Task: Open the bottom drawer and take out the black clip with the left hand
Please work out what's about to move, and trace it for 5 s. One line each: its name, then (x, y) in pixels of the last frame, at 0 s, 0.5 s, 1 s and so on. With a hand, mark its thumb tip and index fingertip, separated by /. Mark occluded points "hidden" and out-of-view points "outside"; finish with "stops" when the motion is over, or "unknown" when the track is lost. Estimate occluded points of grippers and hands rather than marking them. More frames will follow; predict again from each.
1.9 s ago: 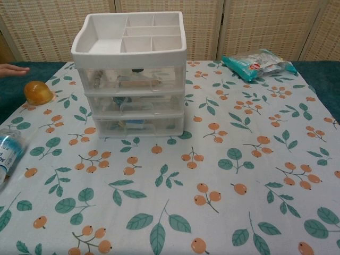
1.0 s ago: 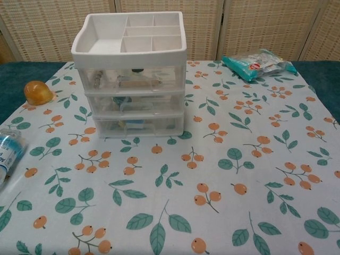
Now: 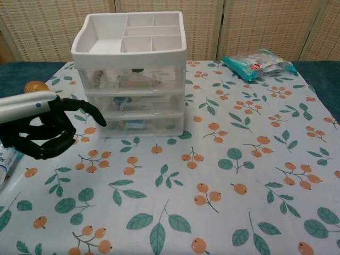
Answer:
clear plastic drawer: (138, 97) (138, 97) (138, 97) (138, 97) (138, 97) (138, 97) (138, 97) (138, 98) (138, 102) stops
left robot hand: (74, 140)/(105, 125) (109, 153)/(139, 118) (129, 150)/(149, 118) (138, 145)/(151, 115) (139, 141)/(149, 113) (141, 137)/(148, 109) (144, 137)/(151, 110) (142, 133)/(153, 112) (142, 139)/(154, 117) (141, 143)/(153, 120) (137, 143)/(149, 116)

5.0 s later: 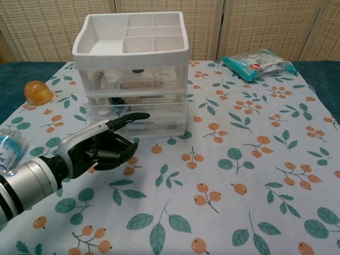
black clip: (120, 105) (120, 105) (120, 105) (120, 105) (120, 106) (118, 110) (117, 115) (117, 120) (119, 126) stops
clear plastic drawer: (138, 104) (138, 104) (138, 104) (138, 104) (138, 105) (138, 108) (138, 113) (138, 118) (140, 124) stops
small white ball: hidden hidden hidden hidden hidden (134, 103) (134, 103) (133, 109) (136, 118) (150, 128) (162, 137)
left robot hand: (137, 143)/(149, 116) (117, 139)/(137, 103) (107, 132)/(128, 101) (108, 127)/(129, 100) (110, 127)/(131, 109) (109, 129)/(131, 117) (108, 133)/(131, 123) (108, 140)/(131, 130) (107, 147)/(132, 137) (108, 146)/(135, 131) (99, 137)/(128, 118)

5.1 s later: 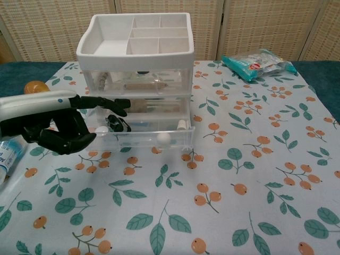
black clip: (118, 125) (118, 125) (118, 125) (118, 125) (118, 125) (117, 125) (116, 126) (116, 126) (117, 126) (113, 116) (94, 102)
left robot hand: (96, 135)/(126, 115) (85, 95)/(110, 83) (96, 105)/(122, 87) (105, 117)/(133, 102) (104, 123)/(133, 112) (102, 125)/(130, 116) (101, 128)/(125, 119) (103, 129)/(122, 123) (108, 127)/(121, 124) (103, 117)/(118, 113) (84, 102)/(101, 96)

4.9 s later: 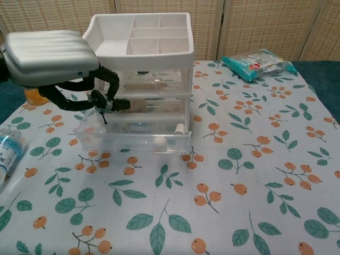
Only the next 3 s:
black clip: (103, 104) (59, 94) (46, 104) (60, 119) (69, 135) (65, 140) (63, 141)
left robot hand: (93, 104)/(110, 98) (49, 95)/(66, 89) (36, 104)/(52, 99) (52, 117)/(66, 111) (60, 123)/(76, 118) (36, 101)/(51, 94) outside

